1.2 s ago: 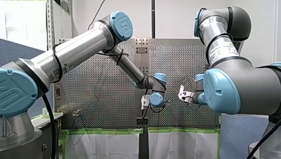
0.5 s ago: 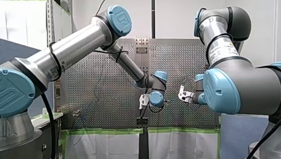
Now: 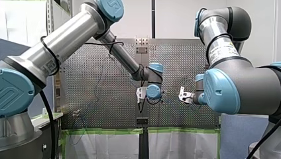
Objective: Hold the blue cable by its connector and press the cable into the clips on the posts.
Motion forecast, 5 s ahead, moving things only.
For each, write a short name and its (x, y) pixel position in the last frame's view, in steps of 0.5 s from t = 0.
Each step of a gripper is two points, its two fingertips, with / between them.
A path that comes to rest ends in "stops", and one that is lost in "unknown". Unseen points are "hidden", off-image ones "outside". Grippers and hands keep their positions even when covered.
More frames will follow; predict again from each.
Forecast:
left gripper: (159, 93)/(155, 93) (155, 86)/(152, 86) (153, 81)/(149, 81) (147, 76)/(144, 76) (142, 70)/(138, 70) (135, 69)/(132, 69) stops
right gripper: (188, 97)/(188, 99) (190, 90)/(190, 92) (190, 86)/(190, 89) stops

